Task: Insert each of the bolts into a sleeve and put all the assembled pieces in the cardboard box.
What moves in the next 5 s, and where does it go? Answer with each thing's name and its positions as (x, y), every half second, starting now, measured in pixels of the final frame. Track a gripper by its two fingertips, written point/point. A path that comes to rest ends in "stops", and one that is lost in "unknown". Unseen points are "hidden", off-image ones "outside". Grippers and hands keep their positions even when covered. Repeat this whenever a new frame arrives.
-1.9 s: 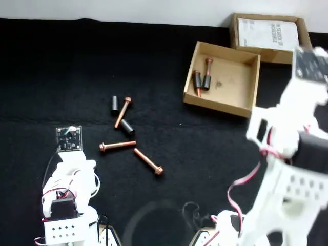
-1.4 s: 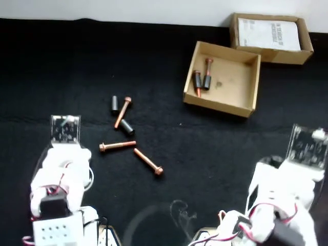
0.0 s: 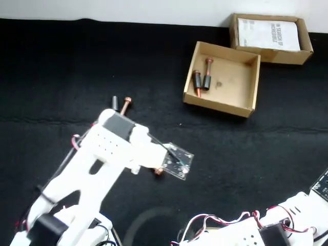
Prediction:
copper bolt: (149, 162) (149, 162) (149, 162) (149, 162) (149, 162) (148, 163) (147, 163) (149, 163) hidden hidden (159, 82)
black sleeve: hidden hidden hidden hidden hidden hidden hidden hidden (284, 161) (242, 148) (206, 135)
left gripper: (132, 151)/(127, 160) (142, 146)/(134, 157) (150, 146)/(141, 159) (158, 158)/(150, 171) (157, 159)/(148, 169) (154, 162)/(148, 169) (154, 163)/(150, 169) (160, 150)/(160, 155) (171, 118)/(176, 122) (167, 95)/(173, 98) (156, 73)/(164, 74)
right gripper: (303, 199)/(310, 206) (300, 193)/(308, 200) (298, 189)/(306, 196) (298, 189)/(306, 196) (298, 189)/(305, 196) (297, 189)/(305, 196) (298, 188)/(305, 196) (296, 178)/(305, 184) (278, 156)/(290, 158) (235, 144)/(248, 144) (199, 131)/(212, 129)

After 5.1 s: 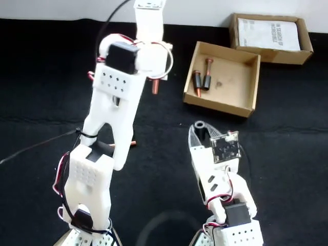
copper bolt: (156, 74) (145, 41) (114, 33) (83, 80) (97, 102) (122, 94) (156, 88) (169, 87) (178, 95) (181, 98) (182, 108)
black sleeve: (200, 130) (191, 117) (181, 119) (177, 119) (177, 119) (177, 119) (177, 119) (177, 119) hidden hidden hidden
left gripper: (153, 65)/(160, 65) (142, 35)/(151, 37) (107, 29)/(121, 31) (72, 76)/(89, 77) (86, 99)/(102, 100) (111, 87)/(126, 89) (147, 80)/(160, 82) (159, 79)/(173, 82) (170, 88)/(182, 92) (174, 91)/(185, 96) (173, 102)/(189, 110)
right gripper: (193, 126)/(206, 124) (183, 114)/(197, 110) (173, 116)/(187, 112) (169, 116)/(183, 112) (169, 116)/(183, 112) (169, 116)/(183, 112) (169, 116)/(183, 112) (169, 116)/(183, 112) (170, 117)/(183, 113) stops

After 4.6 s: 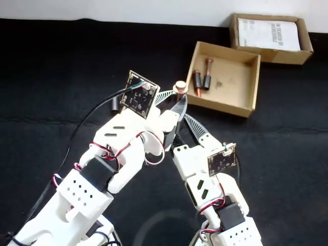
copper bolt: (181, 98) (182, 110) (183, 121) (184, 124) (192, 116) (204, 103) (225, 79) (239, 62) (236, 68) (235, 83) hidden
black sleeve: hidden hidden (183, 122) (184, 125) (192, 118) (204, 104) (226, 80) (242, 62) hidden hidden hidden
left gripper: (174, 92)/(185, 96) (173, 104)/(190, 112) (171, 116)/(195, 129) (135, 97)/(155, 101) (109, 100)/(124, 102) (91, 118)/(100, 120) (84, 138)/(89, 140) (80, 140)/(86, 141) stops
right gripper: (170, 117)/(184, 113) (172, 116)/(186, 112) (175, 115)/(189, 111) (175, 118)/(190, 115) (183, 111)/(198, 108) (195, 97)/(212, 95) (217, 74)/(233, 73) (232, 59)/(247, 60) (230, 65)/(242, 65) (230, 77)/(241, 78) (225, 90)/(235, 89)

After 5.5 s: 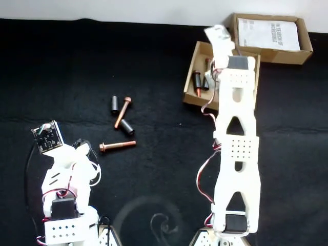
left gripper: (79, 139)/(86, 141) (79, 139)/(86, 141) (79, 139)/(86, 141) (64, 148)/(70, 148) (44, 160)/(50, 157) (40, 162)/(46, 159) (40, 162)/(46, 159) (40, 162)/(46, 159) (42, 161)/(47, 158) (47, 162)/(52, 159) (56, 163)/(62, 160)
right gripper: (213, 90)/(228, 85) (202, 78)/(219, 72) (166, 88)/(183, 80) (146, 106)/(160, 96) (132, 125)/(142, 113) (122, 132)/(131, 120) (122, 132)/(130, 122) (129, 124)/(136, 115) (135, 110)/(143, 102) (188, 76)/(199, 71) (225, 109)/(237, 106)

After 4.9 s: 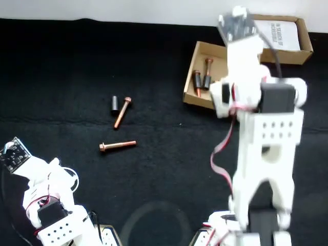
copper bolt: (117, 146) (117, 146) (117, 146) (117, 146) (117, 146) (117, 137) (115, 131) stops
left gripper: (51, 164)/(57, 161) (77, 158)/(83, 156) (101, 149)/(108, 148) (102, 151)/(111, 148) (103, 151)/(115, 146) (99, 140)/(113, 132) (92, 129)/(107, 119) (96, 129)/(110, 118) (99, 129)/(113, 117) (102, 127)/(116, 116) (99, 126)/(113, 114)
right gripper: (225, 98)/(237, 95) (225, 154)/(236, 151) (227, 159)/(238, 155) (228, 158)/(239, 154) (229, 158)/(240, 154) (229, 158)/(240, 154) (228, 158)/(240, 154) (225, 158)/(236, 153) stops

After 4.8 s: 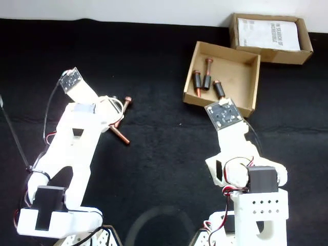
black sleeve: hidden hidden hidden hidden hidden hidden hidden (193, 123) (181, 117) (183, 124) (185, 120)
copper bolt: (115, 131) (115, 131) (115, 131) (114, 132) (115, 129) (120, 122) (125, 115) (127, 116) (126, 116) (131, 97) (152, 91)
left gripper: (102, 126)/(116, 114) (94, 126)/(108, 114) (96, 132)/(109, 121) (99, 130)/(111, 119) (103, 127)/(111, 121) (111, 121)/(119, 118) (119, 114)/(127, 114) (122, 110)/(131, 112) (117, 104)/(130, 103) (115, 83)/(131, 84) (141, 78)/(156, 79)
right gripper: (222, 158)/(234, 153) (222, 157)/(234, 153) (221, 155)/(232, 151) (221, 155)/(232, 151) (219, 153)/(230, 149) (210, 144)/(221, 139) (200, 134)/(212, 130) (185, 122)/(198, 118) (172, 114)/(186, 111) (174, 119)/(188, 115) (177, 116)/(191, 112)

